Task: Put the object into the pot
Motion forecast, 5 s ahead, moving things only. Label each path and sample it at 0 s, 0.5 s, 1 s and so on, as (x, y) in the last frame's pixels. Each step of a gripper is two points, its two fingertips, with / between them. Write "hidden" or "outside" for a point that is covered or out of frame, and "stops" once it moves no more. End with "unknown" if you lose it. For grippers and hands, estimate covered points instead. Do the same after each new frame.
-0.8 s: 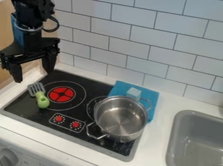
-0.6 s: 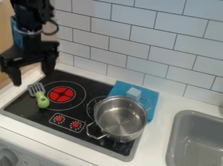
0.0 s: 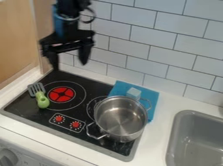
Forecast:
light blue cube: (133, 94) (133, 94) (133, 94) (133, 94) (132, 94) (131, 94) (130, 93) (128, 93) (124, 99) (122, 111) (120, 123)
black robot gripper: (56, 70)/(84, 65) (90, 71)/(118, 69) (107, 82)/(135, 82) (115, 89)/(142, 90) (121, 94)/(140, 96) (123, 97)/(139, 98) (121, 97)/(138, 99) (119, 97)/(137, 99) (114, 103)/(134, 105) (112, 114)/(131, 117) (109, 124)/(131, 128)

